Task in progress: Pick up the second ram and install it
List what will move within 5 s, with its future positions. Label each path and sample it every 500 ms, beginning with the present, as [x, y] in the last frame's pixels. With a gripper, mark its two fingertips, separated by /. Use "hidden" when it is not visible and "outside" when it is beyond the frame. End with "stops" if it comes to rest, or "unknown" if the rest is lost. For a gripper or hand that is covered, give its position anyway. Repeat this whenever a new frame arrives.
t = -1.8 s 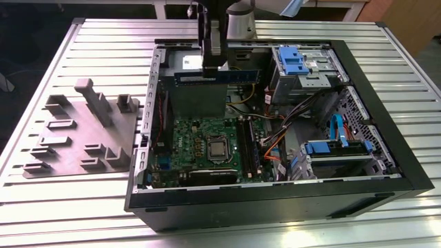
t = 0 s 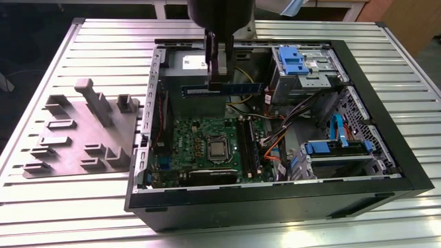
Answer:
blue RAM stick: [222, 90] [223, 94] [222, 97] [221, 101] [221, 105] [220, 108] [220, 110] [219, 113] stops
gripper: [212, 98]/[212, 98] [212, 101]/[212, 102] [212, 105]/[212, 105] [212, 108]/[212, 109] [212, 112]/[212, 112] [212, 115]/[212, 115] [211, 118]/[212, 118] [211, 121]/[212, 121] stops

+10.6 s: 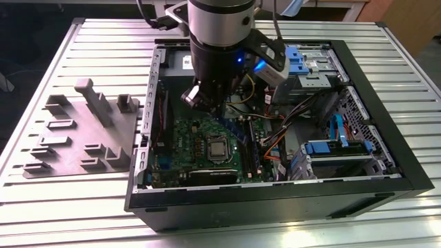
gripper: [214, 123]/[214, 123] [215, 123]/[214, 123] [215, 123]/[214, 123] [215, 123]/[215, 124] [216, 124]/[215, 124] [216, 124]/[215, 124] [216, 124]/[216, 124] [217, 125]/[216, 125] [217, 125]/[216, 125] [217, 125]/[216, 125] [224, 125]/[223, 125]

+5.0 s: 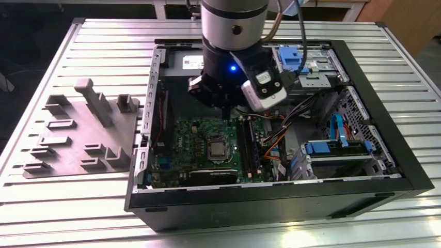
blue RAM stick: [227, 121] [236, 121] [243, 121] [248, 123] [248, 124] [248, 126] [247, 128] [247, 129] stops
gripper: [224, 125]/[223, 125] [232, 125]/[232, 125] [240, 125]/[239, 125] [244, 126]/[244, 126] [245, 129]/[244, 129] [244, 130]/[244, 130] [244, 131]/[243, 131] stops

